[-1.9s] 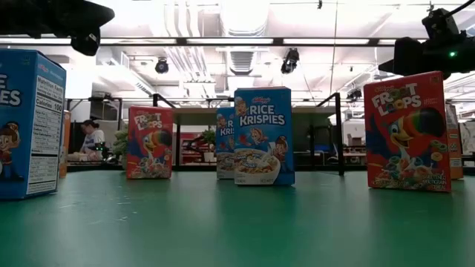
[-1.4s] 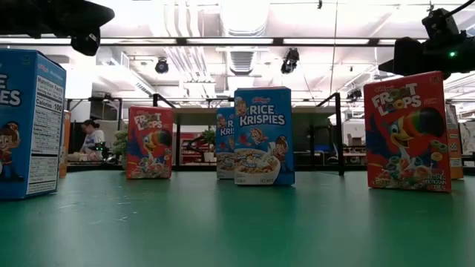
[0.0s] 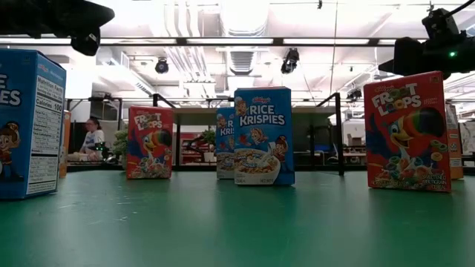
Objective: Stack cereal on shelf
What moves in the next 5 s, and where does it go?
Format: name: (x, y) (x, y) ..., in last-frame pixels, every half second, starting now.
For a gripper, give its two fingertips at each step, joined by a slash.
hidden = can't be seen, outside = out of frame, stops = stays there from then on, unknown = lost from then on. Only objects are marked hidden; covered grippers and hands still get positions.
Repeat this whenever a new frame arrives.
robot's left gripper: (116, 15)/(116, 15) (116, 15)/(116, 15) (116, 15)/(116, 15) outside outside outside outside (248, 37)/(248, 37) (256, 78)/(256, 69) (262, 94)/(263, 77) (258, 96)/(259, 86)
robot's right gripper: (377, 75)/(377, 75) (377, 75)/(377, 75) (377, 75)/(377, 75) (377, 73)/(377, 73) (374, 66)/(374, 66) (380, 31)/(380, 32) (385, 8)/(385, 8) outside (385, 0)/(385, 0) stops

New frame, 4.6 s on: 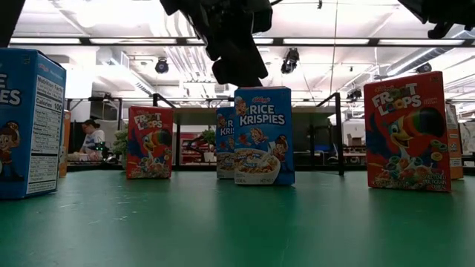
blue Rice Krispies box: (264, 136) (264, 136) (264, 135) (263, 134) (250, 90) (229, 48) (214, 54) (202, 77) (195, 89) stops
robot's left gripper: (261, 94)/(262, 78) (259, 96)/(261, 86) (265, 105)/(267, 96) (265, 104)/(266, 98) (260, 59)/(258, 53) (231, 15)/(224, 10) (211, 49)/(210, 47) (201, 69)/(200, 66) (199, 78)/(198, 76) stops
robot's right gripper: (384, 2)/(384, 2) (384, 2)/(384, 2) (384, 3)/(384, 3) (384, 4)/(384, 4) (383, 5)/(383, 5) (382, 7)/(382, 7) (381, 9)/(381, 9) stops

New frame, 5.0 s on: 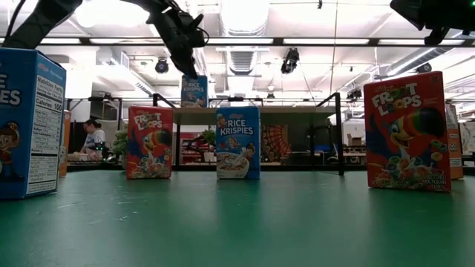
robot's left gripper: (197, 80)/(196, 77) (198, 70)/(199, 66) (210, 56)/(209, 52) (200, 80)/(200, 79) (188, 92)/(188, 93) (184, 99)/(184, 100) (187, 94)/(188, 95) (211, 47)/(211, 47) (195, 27)/(194, 26) (185, 34)/(185, 33) (189, 44)/(188, 43)
robot's right gripper: (380, 11)/(380, 11) (380, 10)/(380, 11) (380, 10)/(380, 10) (378, 13)/(378, 13) (379, 12)/(379, 12) (379, 12)/(379, 12) (379, 12)/(379, 12) (369, 7)/(369, 7) (339, 16)/(339, 16) (321, 28)/(321, 28) (371, 53)/(371, 53)

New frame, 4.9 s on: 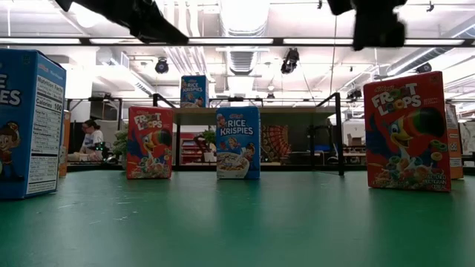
red Froot Loops box: (407, 133) (407, 133) (407, 133) (407, 133) (404, 131) (373, 93) (291, 33) (259, 56) (249, 81) (246, 88) (244, 90)
robot's right gripper: (359, 48)/(359, 49) (356, 49)/(359, 53) (397, 50)/(406, 67) (413, 88)/(412, 95) (405, 93)/(405, 96) (382, 57)/(385, 64) (296, 6)/(301, 15) (263, 36)/(266, 39) (251, 70)/(255, 70) (247, 72)/(253, 72) (248, 63)/(254, 64)

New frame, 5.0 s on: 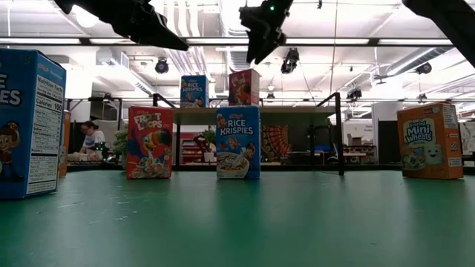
robot's left gripper: (188, 49)/(187, 49) (187, 50)/(186, 50) (186, 51)/(185, 51) (186, 51)/(186, 51) (186, 51)/(186, 51) (186, 51)/(186, 51) (186, 51)/(186, 51) (186, 51)/(186, 51) (186, 51)/(186, 51) (185, 54)/(185, 53) (160, 69)/(160, 67)
robot's right gripper: (248, 63)/(254, 64) (236, 50)/(239, 51) (248, 92)/(248, 92) (249, 96)/(249, 96) (248, 97)/(248, 97) (240, 96)/(240, 96) (242, 98)/(242, 98) (243, 98)/(243, 98) (241, 68)/(241, 68) (265, 62)/(265, 62) (282, 60)/(282, 60)

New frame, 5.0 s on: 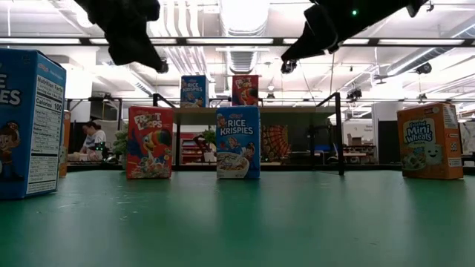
red Froot Loops box: (150, 142) (150, 142) (150, 142) (150, 140) (150, 138) (158, 125) (197, 66) (228, 39) (242, 62) (243, 73) (244, 76)
robot's left gripper: (160, 69)/(160, 67) (154, 94)/(153, 89) (156, 111)/(155, 111) (151, 119)/(150, 121) (150, 121)/(149, 122) (155, 109)/(154, 107) (193, 46)/(189, 42) (217, 26)/(218, 24) (230, 49)/(233, 49) (232, 59)/(235, 59) (234, 62)/(237, 63)
robot's right gripper: (282, 60)/(282, 60) (284, 67)/(284, 67) (286, 72)/(286, 72) (286, 73)/(286, 73) stops

